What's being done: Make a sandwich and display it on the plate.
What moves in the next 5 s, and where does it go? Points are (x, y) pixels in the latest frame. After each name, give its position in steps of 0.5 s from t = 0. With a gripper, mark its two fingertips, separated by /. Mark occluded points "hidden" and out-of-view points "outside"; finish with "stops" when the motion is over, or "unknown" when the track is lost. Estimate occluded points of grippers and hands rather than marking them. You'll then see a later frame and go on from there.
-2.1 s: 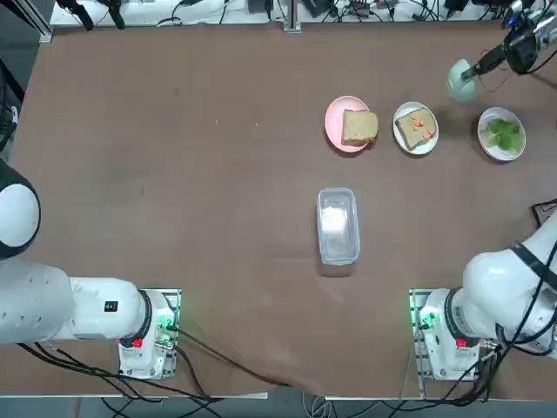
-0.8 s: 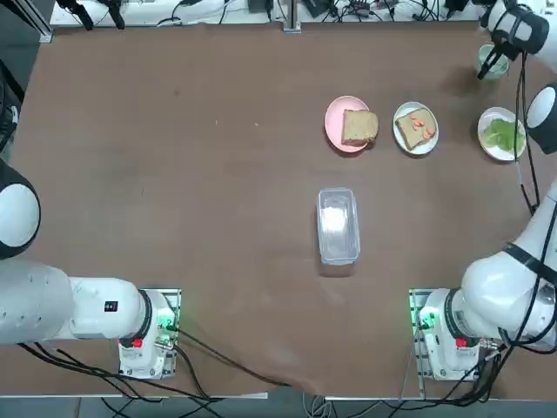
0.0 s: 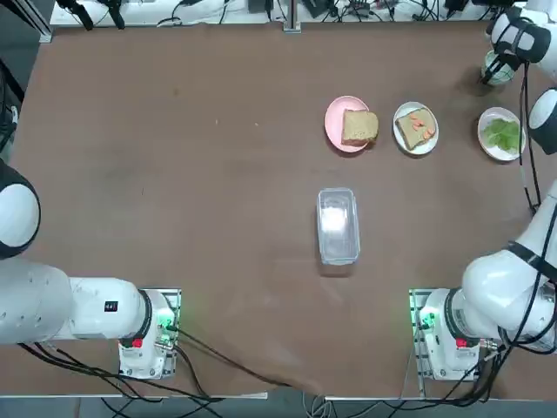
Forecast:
green lettuce leaf: (503, 134) (503, 134) (503, 134) (503, 134) (503, 134) (503, 134) (504, 135) (504, 135) (505, 134) (496, 126) (477, 112)
right gripper: (483, 82)/(486, 83) (481, 79)/(487, 83) (489, 75)/(496, 78) (498, 91)/(505, 90) (500, 125)/(508, 123) (500, 133)/(507, 132) (500, 141)/(505, 140) (500, 149)/(504, 149) (509, 141)/(511, 142) (502, 130)/(505, 131) (482, 116)/(485, 117)

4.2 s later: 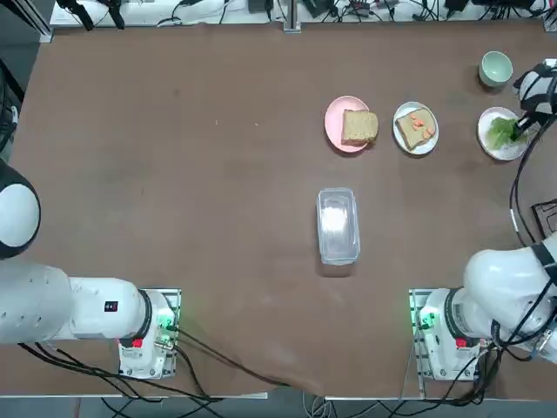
green lettuce leaf: (506, 133) (487, 119) (467, 105) (448, 91) (431, 105) (422, 113) (422, 117) (421, 123) stops
right gripper: (513, 138)/(515, 138) (492, 123)/(495, 124) (472, 109)/(475, 109) (452, 94)/(454, 95) (436, 107)/(439, 108) (428, 116)/(430, 116) (428, 120)/(431, 120) (423, 123)/(438, 118) (426, 111)/(446, 104) (407, 95)/(427, 96) (388, 79)/(407, 88)

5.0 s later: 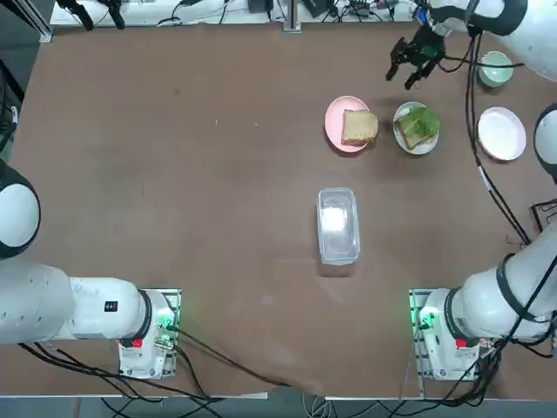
plain bread slice: (359, 127) (359, 127) (359, 127) (359, 127) (359, 127) (360, 125) (360, 120) (360, 116) (373, 98) (400, 93) (427, 104)
right gripper: (388, 79)/(407, 88) (381, 96)/(399, 106) (374, 112)/(391, 125) (369, 121)/(386, 135) (369, 125)/(382, 135) (369, 123)/(378, 131) (370, 118)/(376, 124) (371, 112)/(375, 118) (385, 93)/(390, 98) (414, 84)/(419, 89) (441, 95)/(445, 99)

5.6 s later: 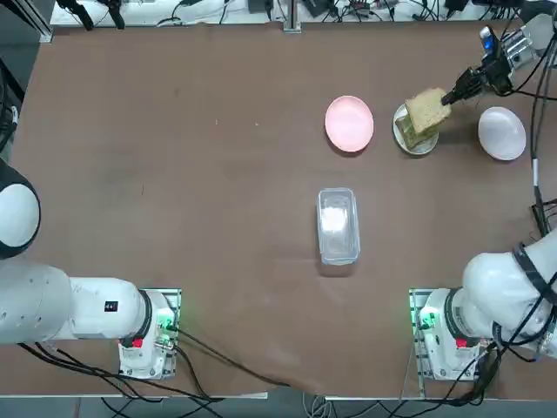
plain bread slice: (428, 111) (425, 114) (424, 116) (423, 117) (424, 117) (425, 122) (425, 122) (425, 120) (423, 121) stops
right gripper: (442, 102)/(446, 105) (439, 105)/(442, 109) (438, 107)/(441, 111) (437, 108)/(441, 112) (438, 108)/(441, 112) (438, 112)/(441, 116) (438, 112)/(441, 116) (438, 111)/(441, 114) (439, 106)/(443, 111) (441, 100)/(445, 107) (448, 88)/(452, 97)

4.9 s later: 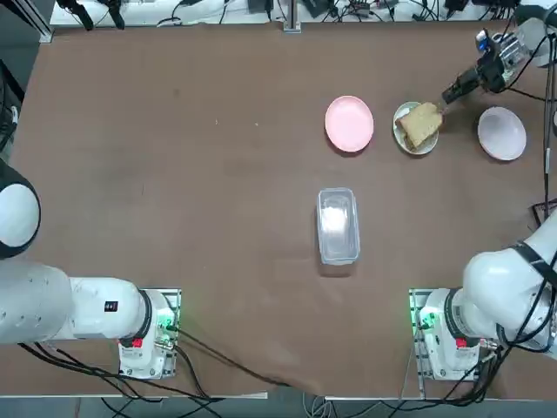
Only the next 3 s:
right gripper: (443, 95)/(446, 104) (461, 66)/(469, 74) (481, 33)/(498, 36) outside outside outside (481, 22)/(514, 22)

